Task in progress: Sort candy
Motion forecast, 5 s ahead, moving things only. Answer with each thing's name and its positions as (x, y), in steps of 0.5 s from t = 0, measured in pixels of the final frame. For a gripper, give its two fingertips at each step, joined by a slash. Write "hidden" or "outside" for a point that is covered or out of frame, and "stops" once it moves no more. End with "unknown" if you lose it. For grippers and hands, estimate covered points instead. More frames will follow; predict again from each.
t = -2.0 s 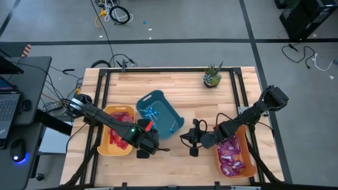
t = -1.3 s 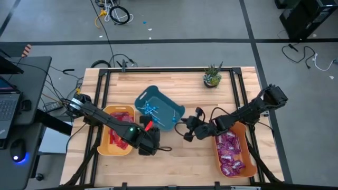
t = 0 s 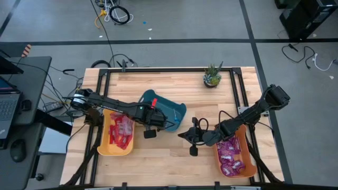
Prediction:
robot's left gripper: (152, 120)/(152, 120) (156, 125)/(156, 125) (145, 121)/(145, 121) (144, 124)/(144, 124) (153, 132)/(153, 132) (151, 133)/(151, 133) (139, 129)/(139, 129) (142, 130)/(142, 130) stops
robot's right gripper: (178, 136)/(178, 136) (179, 138)/(179, 138) (177, 139)/(177, 139) (176, 136)/(176, 136) (176, 131)/(176, 131) (178, 130)/(178, 130) (180, 135)/(180, 135) (180, 136)/(180, 136) (183, 139)/(183, 139) (189, 143)/(189, 143) (190, 143)/(190, 143)

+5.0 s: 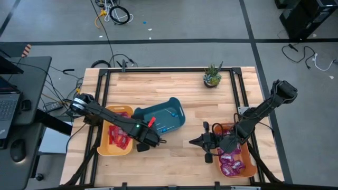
teal basket with blue lollipops: (160, 117) (161, 121) (163, 127) (163, 127) (163, 129) (162, 131) (162, 132) (159, 132) (157, 131) (156, 132) (153, 132)
robot's left gripper: (143, 132)/(143, 132) (154, 141)/(154, 141) (160, 150)/(160, 150) (157, 144)/(157, 144) (144, 144)/(144, 144) (154, 155)/(154, 155) (155, 156)/(155, 156) (159, 153)/(159, 153) (161, 142)/(161, 142) (154, 139)/(154, 139) (148, 144)/(148, 144)
robot's right gripper: (190, 143)/(190, 143) (190, 143)/(190, 143) (190, 143)/(190, 143) (189, 141)/(189, 141) (188, 140)/(188, 140) (188, 140)/(188, 140) (185, 132)/(185, 132) (182, 123)/(182, 123) (179, 118)/(179, 118) (175, 122)/(175, 122) (170, 120)/(170, 120)

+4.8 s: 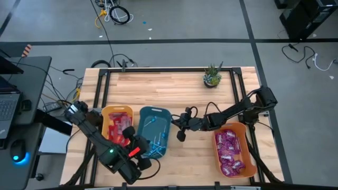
robot's left gripper: (149, 141)/(149, 141) (147, 146)/(147, 146) (146, 147)/(146, 147) (147, 146)/(147, 146) (147, 145)/(147, 145) (147, 144)/(147, 144) (147, 144)/(147, 144) (148, 145)/(148, 145) (150, 145)/(150, 145) (154, 149)/(154, 149) (155, 148)/(155, 148)
robot's right gripper: (171, 122)/(171, 122) (169, 118)/(169, 118) (171, 125)/(171, 125) (170, 120)/(170, 120) (168, 117)/(168, 117) (167, 120)/(167, 120) (166, 120)/(166, 120) (171, 119)/(171, 119) (189, 132)/(189, 132) (210, 139)/(210, 139) (224, 138)/(224, 138)

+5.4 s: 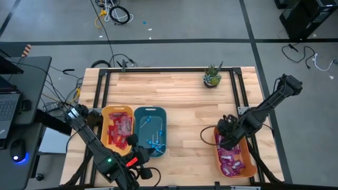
orange basket with purple candy: (234, 150) (230, 149) (218, 143) (212, 136) (207, 128) (203, 122) stops
robot's right gripper: (220, 135)/(220, 135) (209, 138)/(209, 138) (196, 130)/(196, 130) (192, 109)/(192, 109) (204, 101)/(204, 101) (213, 107)/(213, 107) (225, 124)/(225, 124) (233, 126)/(233, 125) (230, 129)/(231, 125) (231, 128)/(232, 124) (230, 132)/(231, 129)

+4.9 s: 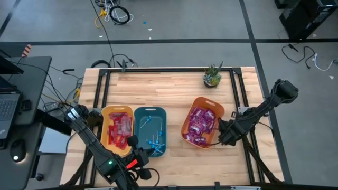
blue lollipop: hidden hidden hidden hidden hidden hidden (209, 149) (188, 144) (167, 139) (159, 139) (158, 139)
robot's left gripper: (154, 148)/(154, 148) (154, 148)/(154, 149) (154, 148)/(154, 149) (154, 148)/(154, 149) (154, 148)/(154, 148) (154, 148)/(154, 148) (155, 147)/(155, 147) (156, 146)/(156, 146) (154, 141)/(154, 141) stops
robot's right gripper: (230, 130)/(231, 126) (233, 134)/(234, 131) (230, 131)/(232, 128) (228, 133)/(229, 130) (226, 139)/(227, 137) (226, 146)/(227, 144) (210, 154)/(210, 152) (185, 144)/(184, 141) (164, 139)/(164, 136) (157, 141)/(157, 138) (157, 141)/(157, 137)

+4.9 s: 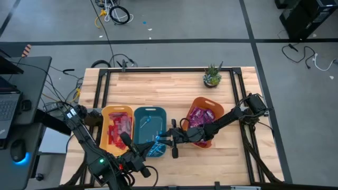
robot's left gripper: (154, 141)/(154, 141) (154, 142)/(154, 142) (156, 145)/(156, 145) (156, 145)/(156, 145) (172, 146)/(172, 146) (186, 148)/(186, 148) (187, 148)/(187, 148) (186, 142)/(186, 142) (183, 137)/(183, 137) (181, 139)/(181, 139) (182, 148)/(182, 148)
robot's right gripper: (157, 141)/(157, 137) (158, 141)/(158, 136) (185, 132)/(186, 126) (211, 105)/(212, 103) (223, 99)/(223, 99) (226, 99)/(226, 99) (223, 104)/(223, 104) (222, 109)/(222, 109) (225, 119)/(225, 119) (225, 132)/(225, 132) (208, 155)/(208, 155)

